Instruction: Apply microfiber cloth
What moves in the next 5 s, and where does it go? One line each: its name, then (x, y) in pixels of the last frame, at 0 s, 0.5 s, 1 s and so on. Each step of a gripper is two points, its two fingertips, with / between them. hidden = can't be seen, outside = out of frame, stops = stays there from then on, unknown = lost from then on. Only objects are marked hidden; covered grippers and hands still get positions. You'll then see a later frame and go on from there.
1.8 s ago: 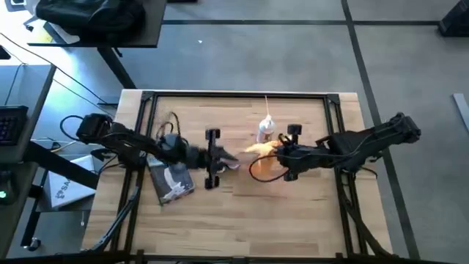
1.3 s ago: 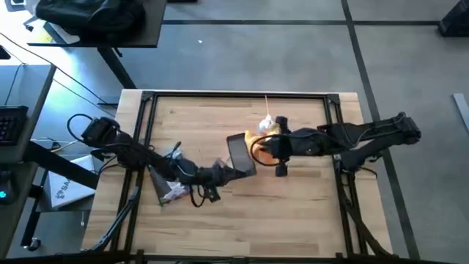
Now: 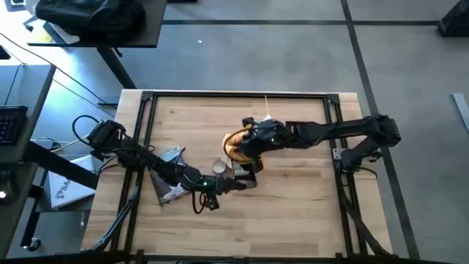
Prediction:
pink-backed smartphone: (243, 169) (243, 172) (241, 172) (239, 169) (237, 167) (238, 164) (237, 162) (233, 160) (229, 159) (229, 158) (229, 166)
orange microfiber cloth: (241, 150) (240, 160) (243, 167) (243, 152) (247, 150) (249, 162) (248, 164) (247, 156) (245, 148) (236, 160) (232, 161)
left gripper: (247, 186)/(246, 188) (249, 188)/(248, 191) (247, 190)/(246, 193) (245, 186)/(244, 189) (242, 185)/(242, 188) (244, 181)/(243, 184) (243, 178)/(243, 181) (240, 176)/(240, 179) (236, 174)/(236, 177) (236, 172)/(236, 175) (237, 183)/(237, 186)
right gripper: (233, 148)/(234, 152) (236, 160)/(237, 164) (238, 165)/(240, 168) (239, 146)/(240, 150) (245, 145)/(246, 149) (245, 160)/(246, 163) (245, 164)/(245, 168) (244, 155)/(244, 159) (243, 147)/(243, 150) (235, 159)/(236, 162) (226, 157)/(227, 160)

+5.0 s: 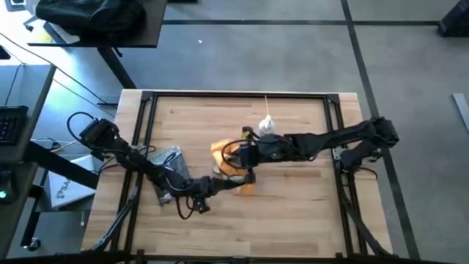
pink-backed smartphone: (229, 166) (229, 169) (230, 169) (236, 171) (241, 172) (242, 174) (244, 175) (245, 175) (243, 173) stops
orange microfiber cloth: (232, 161) (234, 145) (232, 142) (232, 150) (236, 155) (243, 147) (234, 155) (232, 154) (244, 142) (240, 155) (246, 158)
left gripper: (237, 183)/(237, 186) (234, 187)/(234, 190) (237, 184)/(237, 187) (238, 189)/(237, 192) (242, 188)/(241, 191) (243, 189)/(243, 192) (245, 189)/(244, 192) (246, 188)/(245, 191) (243, 191)/(243, 194) (243, 190)/(243, 193) (246, 186)/(245, 188)
right gripper: (226, 158)/(226, 161) (228, 134)/(229, 138) (233, 139)/(234, 143) (234, 148)/(235, 152) (238, 155)/(240, 159) (240, 136)/(241, 139) (237, 153)/(239, 156) (235, 154)/(237, 157) (247, 133)/(248, 136) (241, 152)/(243, 155) (247, 158)/(248, 161)

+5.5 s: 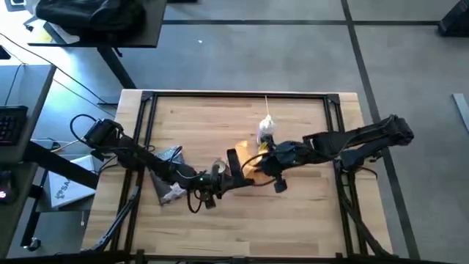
pink-backed smartphone: (240, 166) (240, 166) (243, 162) (240, 155) (235, 157) (243, 162) (253, 167) (254, 168) stops
orange microfiber cloth: (253, 161) (262, 178) (270, 176) (264, 162) (260, 169) (264, 178) (268, 181) (267, 179) (263, 176) stops
left gripper: (248, 181)/(248, 184) (247, 175)/(247, 179) (248, 161)/(248, 166) (242, 147)/(242, 151) (235, 148)/(235, 151) (245, 152)/(245, 156) (256, 158)/(256, 163) (257, 161)/(257, 165) (258, 164)/(258, 168) (258, 166)/(257, 171) (257, 167)/(257, 172)
right gripper: (252, 164)/(253, 168) (259, 175)/(260, 179) (270, 167)/(270, 171) (267, 159)/(266, 163) (263, 166)/(262, 169) (263, 172)/(262, 176) (267, 174)/(265, 177) (269, 172)/(267, 175) (259, 172)/(257, 176) (254, 177)/(254, 180) (254, 176)/(253, 179)

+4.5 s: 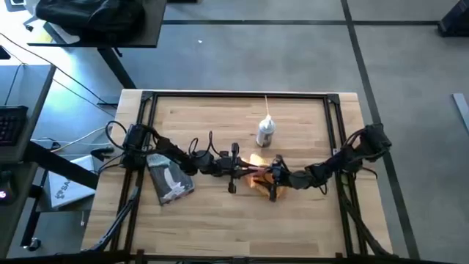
left gripper: (258, 166)/(257, 171) (257, 167)/(257, 172) (257, 168)/(256, 173) (256, 169)/(255, 175) (256, 168)/(255, 173) (255, 164)/(255, 168) (253, 165)/(253, 168) (253, 166)/(253, 169) (253, 169)/(252, 172) (251, 174)/(249, 178) (252, 174)/(250, 177)
right gripper: (254, 177)/(254, 180) (254, 176)/(253, 179) (254, 175)/(253, 179) (254, 175)/(253, 179) (256, 175)/(256, 178) (261, 172)/(260, 176) (260, 168)/(259, 172) (252, 164)/(252, 168) (250, 160)/(250, 163) (258, 154)/(257, 158) (260, 161)/(260, 164)

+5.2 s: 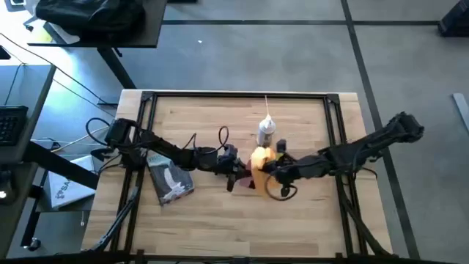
pink-backed smartphone: (251, 174) (250, 175) (249, 177) (250, 177) (251, 176) (251, 173) (250, 164) (248, 151) (244, 142) (244, 147) (244, 147)
orange microfiber cloth: (263, 170) (262, 172) (261, 173) (260, 166) (261, 161) (261, 160) (264, 165) (267, 168) (259, 150) (257, 162) (258, 165)
left gripper: (253, 172)/(251, 176) (252, 173)/(251, 177) (251, 175)/(250, 178) (253, 174)/(252, 177) (256, 172)/(255, 176) (255, 169)/(254, 173) (253, 162)/(253, 165) (249, 151)/(251, 154) (243, 144)/(245, 147) (243, 149)/(245, 152) (242, 150)/(244, 153)
right gripper: (259, 166)/(259, 170) (258, 168)/(258, 172) (262, 160)/(261, 164) (259, 160)/(259, 164) (259, 161)/(259, 164) (260, 164)/(259, 168) (263, 166)/(263, 169) (267, 163)/(267, 166) (258, 161)/(258, 164) (252, 157)/(252, 161) (253, 159)/(253, 162)

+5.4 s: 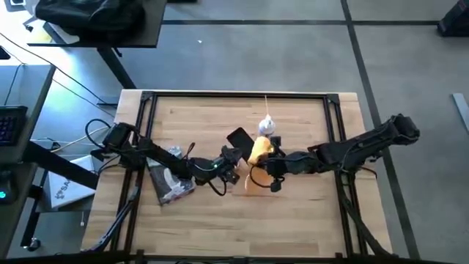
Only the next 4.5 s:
orange microfiber cloth: (258, 164) (254, 166) (259, 168) (260, 167) (258, 160) (259, 150) (256, 164) (256, 163) (287, 183) (277, 194)
right gripper: (255, 161)/(255, 165) (251, 161)/(251, 165) (261, 170)/(261, 174) (258, 159)/(258, 162) (250, 159)/(250, 163) (254, 159)/(254, 163) (249, 161)/(249, 164) (250, 175)/(251, 179) (286, 165)/(286, 169) (276, 180)/(277, 183)

